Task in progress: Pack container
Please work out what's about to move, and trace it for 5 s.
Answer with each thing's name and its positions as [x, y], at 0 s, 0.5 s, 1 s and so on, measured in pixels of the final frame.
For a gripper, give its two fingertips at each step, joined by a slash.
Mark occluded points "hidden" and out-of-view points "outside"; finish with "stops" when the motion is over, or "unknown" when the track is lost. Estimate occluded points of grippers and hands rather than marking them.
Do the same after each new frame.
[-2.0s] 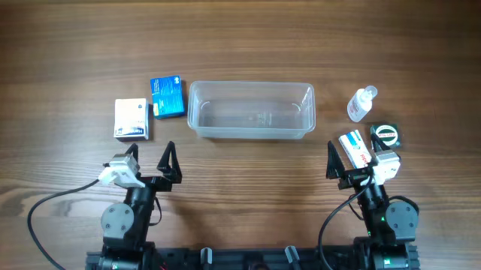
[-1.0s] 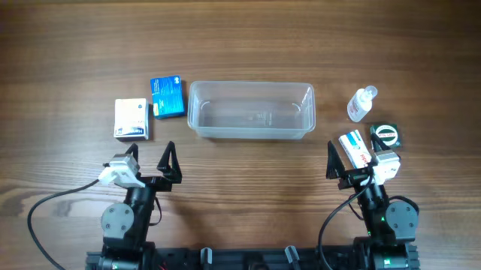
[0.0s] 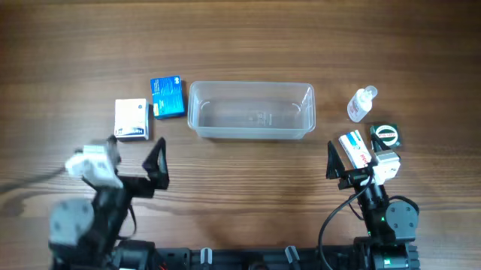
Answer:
left gripper: [113, 136]/[162, 137] [120, 119]/[162, 117] [89, 114]/[126, 106] [100, 112]/[135, 108] [111, 110]/[144, 110] [112, 109]/[144, 109] [113, 109]/[145, 109] [114, 109]/[146, 109] [115, 109]/[147, 109] [116, 112]/[148, 112] [116, 114]/[149, 114]

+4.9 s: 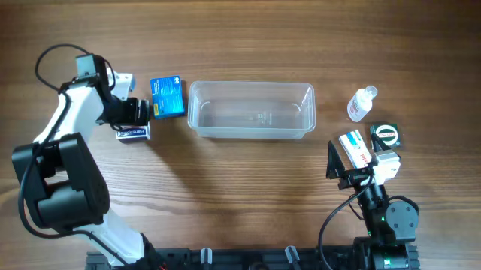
white Hansaplast box: [133, 120] [133, 120] [132, 120] [130, 120] [129, 120] [126, 115] [121, 95] [153, 74] [204, 74] [215, 85] [218, 95]
left gripper: [116, 114]/[149, 114] [116, 116]/[149, 116] [116, 115]/[147, 115] [116, 115]/[146, 115] [115, 115]/[145, 115] [111, 111]/[141, 111] [106, 94]/[137, 92] [136, 77]/[169, 75] [187, 76]/[219, 77] [198, 84]/[229, 86] [202, 92]/[233, 94]

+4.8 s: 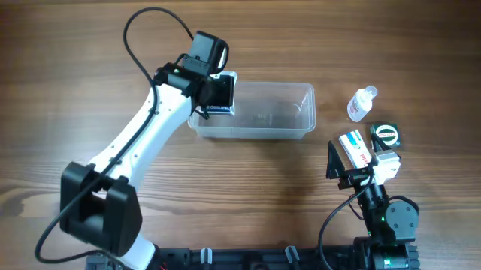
white Hansaplast box: [219, 93] [216, 99] [214, 104] [214, 105] [213, 107] [213, 108] [214, 110] [215, 114] stops
left gripper: [202, 91]/[234, 92] [200, 96]/[232, 96] [199, 99]/[230, 99] [199, 100]/[230, 100] [198, 101]/[229, 101] [198, 102]/[229, 102] [200, 103]/[230, 103] [201, 103]/[230, 103] [203, 104]/[233, 104] [205, 106]/[235, 106] [205, 108]/[235, 108]

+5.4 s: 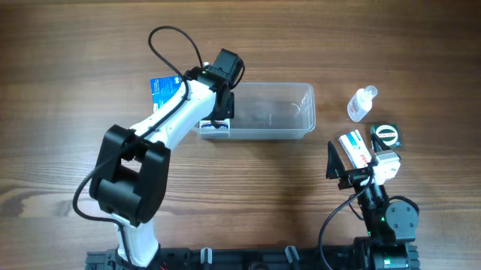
blue box: [168, 97] [168, 97] [168, 97] [168, 97] [168, 97] [168, 97] [168, 97] [168, 97] [165, 92] [158, 75] [199, 75]
left gripper: [203, 109]/[233, 109] [200, 98]/[232, 98] [171, 81]/[204, 77] [153, 76]/[187, 71] [153, 81]/[187, 77] [153, 87]/[188, 84] [153, 90]/[188, 88] [153, 92]/[187, 90] [150, 89]/[182, 86] [143, 75]/[177, 70] [183, 75]/[217, 75]

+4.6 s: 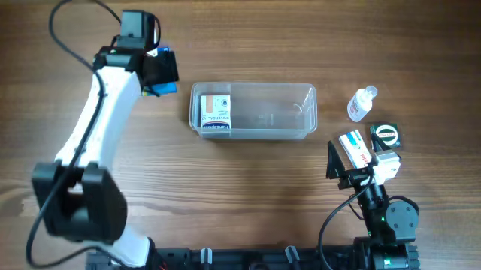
blue box: [156, 72] [209, 76] [238, 86] [251, 101] [249, 107] [247, 112] [246, 116] stops
left gripper: [142, 72]/[176, 67] [194, 76]/[227, 77] [222, 86]/[255, 89] [236, 100]/[268, 103] [236, 103]/[269, 105] [235, 106]/[269, 108] [228, 107]/[262, 107] [192, 98]/[225, 92] [156, 89]/[188, 77] [121, 86]/[151, 70] [108, 87]/[136, 70]

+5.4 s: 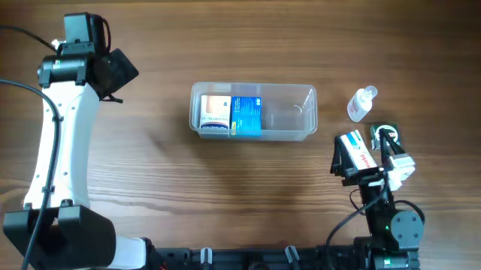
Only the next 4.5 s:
white Panadol box with red lettering: [359, 154] [359, 154] [359, 154] [359, 154] [359, 154] [359, 154] [359, 154] [359, 154] [356, 154] [350, 151]
right gripper: [337, 136]/[382, 129] [356, 130]/[398, 127] [349, 132]/[391, 132] [344, 134]/[384, 134] [342, 138]/[380, 136] [335, 147]/[372, 141] [332, 150]/[367, 142] [335, 148]/[368, 140] [340, 146]/[364, 140] [337, 142]/[358, 137]

